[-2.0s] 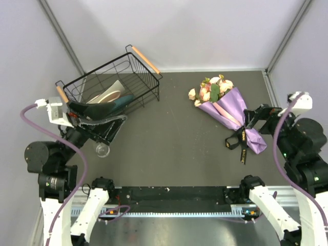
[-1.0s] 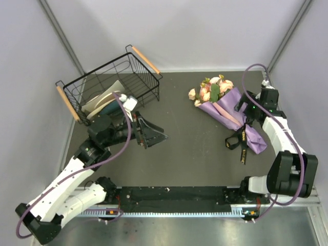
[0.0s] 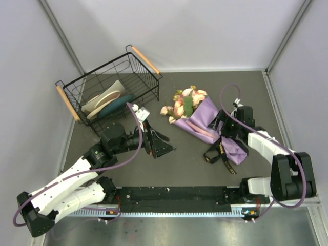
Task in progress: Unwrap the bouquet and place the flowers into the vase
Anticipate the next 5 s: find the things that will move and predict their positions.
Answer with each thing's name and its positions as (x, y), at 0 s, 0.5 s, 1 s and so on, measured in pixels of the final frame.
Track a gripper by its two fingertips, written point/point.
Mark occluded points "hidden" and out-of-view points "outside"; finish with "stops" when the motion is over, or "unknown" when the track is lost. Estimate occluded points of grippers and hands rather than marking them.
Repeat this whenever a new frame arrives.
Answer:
black ribbon with gold lettering: (221, 150) (216, 153) (215, 153) (210, 154) (200, 149) (203, 148) stops
robot's left gripper: (169, 139)/(176, 147) (179, 148)/(189, 153) (185, 137)/(195, 139) (187, 128)/(197, 129) (183, 114)/(195, 115) (187, 156)/(194, 162) (182, 167)/(191, 171) (187, 168)/(192, 170) (190, 168)/(194, 169) (192, 169)/(192, 169) (197, 164)/(197, 164)
robot's right gripper: (208, 126)/(221, 132) (212, 124)/(227, 129) (215, 138)/(230, 144) (208, 145)/(221, 150) (202, 142)/(215, 147) (222, 140)/(232, 150) (226, 145)/(232, 154) (226, 145)/(233, 154) (225, 147)/(231, 156) (225, 149)/(230, 156) (222, 148)/(226, 153)

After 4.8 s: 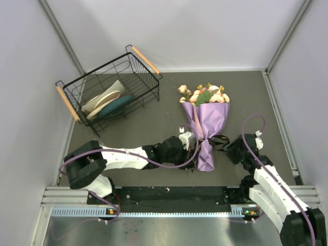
flower bouquet in purple paper: (206, 119) (206, 119) (206, 121) (207, 127) (207, 128) (207, 126) stops
black ribbon with gold lettering: (205, 147) (205, 147) (205, 147) (203, 147) (199, 144) (196, 141) (191, 140) (188, 140) (195, 139) (202, 140) (205, 141)
robot's left gripper: (195, 166)/(195, 166) (197, 163)/(197, 163) (192, 158)/(192, 158) (172, 144)/(172, 144) (153, 138)/(153, 138) (135, 132)/(135, 132) (118, 135)/(118, 135) (113, 132)/(113, 132) (114, 132)/(114, 132) (113, 129)/(113, 129) (113, 123)/(113, 123)
robot's right gripper: (223, 147)/(227, 153) (221, 147)/(225, 152) (225, 149)/(225, 149) (233, 140)/(233, 140) (238, 139)/(238, 139) (245, 128)/(245, 128) (252, 127)/(252, 127) (266, 122)/(266, 122) (279, 109)/(279, 109) (296, 101)/(296, 101) (306, 105)/(306, 105)

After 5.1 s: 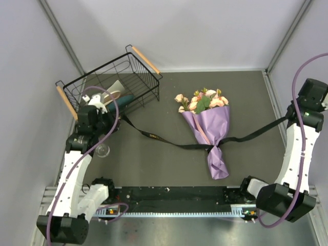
robot's left gripper: (118, 123)/(120, 122) (149, 128)/(156, 132) (195, 147)/(199, 149) (204, 144)/(207, 145) (211, 147)/(212, 147) (211, 146)/(213, 147) (212, 148)/(213, 149) (210, 147)/(213, 149) (211, 147)/(213, 148) stops
robot's right gripper: (303, 103)/(305, 107) (234, 118)/(241, 123) (217, 147)/(219, 148) (214, 148)/(215, 148) (212, 155)/(213, 155) (216, 146)/(219, 148) (216, 151)/(216, 151) (215, 153)/(215, 153) (215, 153)/(215, 153) (218, 148)/(219, 149) (216, 144)/(218, 145)

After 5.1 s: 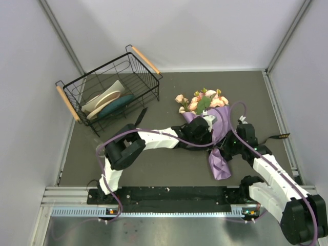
robot's left gripper: (213, 147)/(213, 147) (212, 148)/(212, 148) (213, 149)/(213, 149) (210, 150)/(210, 150) (209, 150)/(209, 150) (213, 148)/(213, 148) (213, 149)/(213, 149) (212, 150)/(212, 150) (208, 151)/(208, 151) (205, 151)/(205, 151) (200, 149)/(205, 152)
robot's right gripper: (216, 145)/(218, 146) (215, 146)/(217, 148) (214, 146)/(214, 147) (220, 145)/(220, 145) (223, 145)/(223, 145) (220, 142)/(221, 145) (220, 148)/(220, 150) (220, 149)/(221, 151) (221, 149)/(221, 149) (229, 141)/(229, 141) (231, 142)/(231, 142)

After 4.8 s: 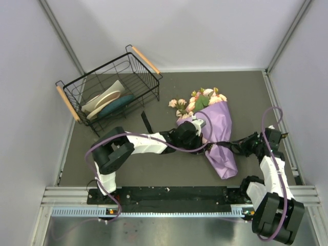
robot's left gripper: (203, 151)/(203, 151) (210, 138)/(219, 144) (210, 144)/(216, 148) (209, 147)/(212, 148) (202, 148)/(202, 148) (192, 147)/(192, 147) (197, 148)/(200, 149) (200, 148)/(200, 148) (199, 146)/(199, 146) (199, 147)/(199, 147) (180, 143)/(180, 143)
robot's right gripper: (232, 142)/(232, 142) (230, 141)/(230, 142) (229, 142)/(229, 142) (229, 142)/(229, 142) (231, 142)/(231, 142) (235, 143)/(235, 143) (232, 135)/(237, 143) (222, 139)/(227, 146) (218, 137)/(224, 144) (221, 140)/(223, 145) (229, 138)/(229, 138)

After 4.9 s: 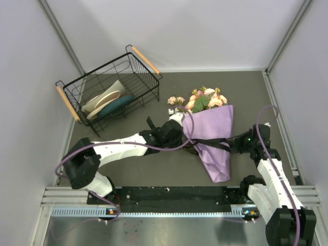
flower bouquet in purple paper: (207, 129) (204, 129) (200, 129) (200, 129) (201, 129) (201, 129) (203, 130) (209, 135) (213, 137) stops
black ribbon with gold lettering: (204, 143) (199, 143) (192, 125) (196, 132) (197, 132) (187, 120) (173, 105) (144, 106) (123, 99) (115, 110) (125, 143)
robot's left gripper: (181, 143)/(181, 143) (174, 135)/(174, 135) (194, 79)/(194, 79) (201, 85)/(201, 85) (192, 83)/(192, 83) (174, 77)/(174, 77) (125, 86)/(143, 91) (88, 106)/(108, 109) (81, 114)/(101, 117) (66, 118)/(84, 123) (72, 117)/(90, 122)
robot's right gripper: (228, 139)/(228, 139) (236, 127)/(244, 137) (214, 120)/(225, 121) (202, 120)/(207, 105) (177, 131)/(182, 117) (174, 122)/(174, 122) (165, 60)/(165, 60) (121, 58)/(121, 58) (94, 79)/(94, 79) (96, 74)/(96, 74) (114, 137)/(114, 137)

